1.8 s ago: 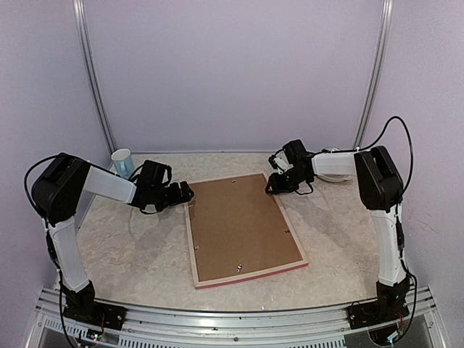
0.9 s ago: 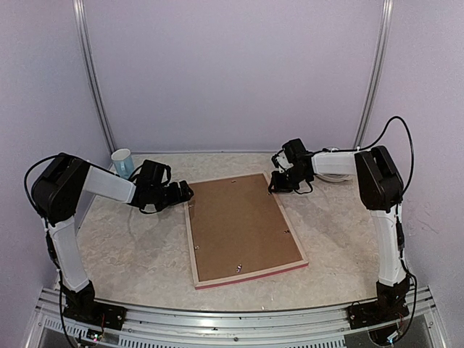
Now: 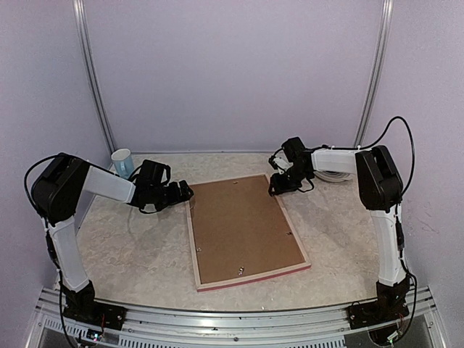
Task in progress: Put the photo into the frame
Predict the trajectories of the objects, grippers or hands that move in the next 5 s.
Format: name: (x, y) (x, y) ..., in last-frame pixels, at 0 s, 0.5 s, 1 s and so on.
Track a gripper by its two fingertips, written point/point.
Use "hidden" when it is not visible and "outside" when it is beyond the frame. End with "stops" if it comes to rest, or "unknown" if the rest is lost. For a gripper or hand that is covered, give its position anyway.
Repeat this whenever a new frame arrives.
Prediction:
robot's left gripper: (171, 201)/(192, 193) (169, 201)/(190, 193) (173, 185)/(196, 178) (186, 169)/(210, 165) (190, 147)/(217, 148) (194, 146)/(219, 149) (202, 157)/(225, 161) (195, 162)/(218, 164) (198, 173)/(219, 173) (203, 175)/(222, 175) (196, 172)/(216, 170)
robot's right gripper: (270, 193)/(278, 192) (269, 190)/(288, 188) (282, 204)/(303, 201) (288, 210)/(310, 207) (290, 208)/(312, 205) (289, 207)/(311, 204) (286, 209)/(306, 206) (292, 235)/(311, 229) (284, 278)/(303, 270) (281, 283)/(303, 274) (276, 275)/(299, 267)

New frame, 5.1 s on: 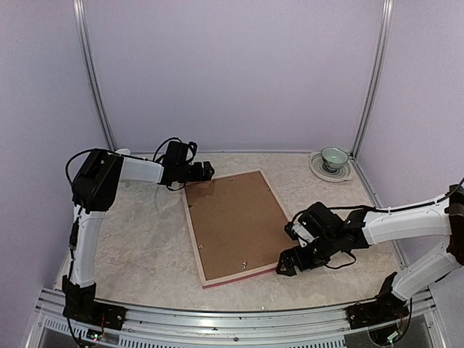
wooden picture frame with brown backing: (241, 225) (239, 220) (234, 215) (234, 214) (233, 213) (235, 215) (242, 218) (246, 221) stops
robot's left gripper: (193, 174)/(213, 172) (189, 178)/(209, 174) (194, 190)/(214, 186) (181, 179)/(202, 173) (182, 175)/(202, 170) (182, 179)/(202, 175) (181, 192)/(201, 186) (185, 207)/(207, 201) (182, 223)/(205, 218) (175, 217)/(199, 212) (173, 204)/(197, 199)
robot's right gripper: (277, 270)/(301, 264) (281, 253)/(305, 251) (280, 234)/(303, 234) (283, 229)/(305, 230) (286, 231)/(308, 233) (285, 232)/(307, 234) (286, 224)/(309, 227) (296, 214)/(318, 218) (293, 207)/(315, 211) (287, 199)/(308, 202) (299, 190)/(321, 194)

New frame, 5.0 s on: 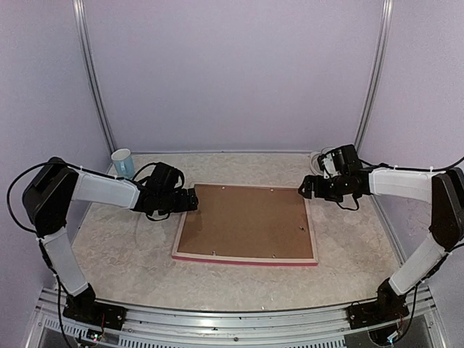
robot's left gripper: (174, 205)/(197, 201) (177, 210)/(198, 208) (179, 210)/(195, 208) (180, 210)/(194, 208) (180, 209)/(192, 207) (184, 208)/(192, 207) (185, 208)/(191, 206) (181, 208)/(191, 206) (180, 208)/(189, 206) (184, 207)/(189, 206) (185, 207)/(189, 207)
robot's right gripper: (299, 191)/(322, 194) (302, 205)/(324, 208) (301, 205)/(323, 208) (300, 207)/(322, 211) stops

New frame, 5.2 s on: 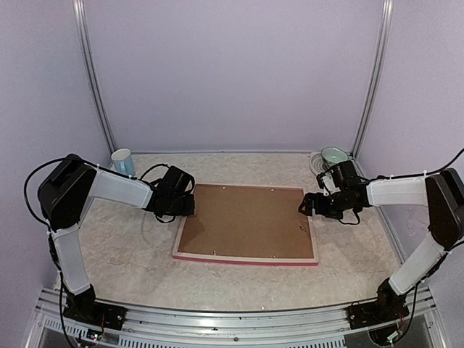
robot's left gripper: (186, 208)/(189, 207) (186, 209)/(189, 209) (184, 204)/(191, 204) (184, 210)/(192, 211) (185, 209)/(189, 209) (181, 208)/(191, 208) (176, 209)/(188, 208) (177, 213)/(189, 212) stops
robot's right gripper: (299, 210)/(321, 213) (299, 210)/(321, 213) (298, 211)/(321, 214) (298, 210)/(320, 213) (298, 210)/(320, 213) (298, 211)/(320, 214) (299, 217)/(322, 218) (302, 226)/(323, 224) (303, 227)/(323, 225) (302, 227)/(320, 226) (301, 227)/(317, 225)

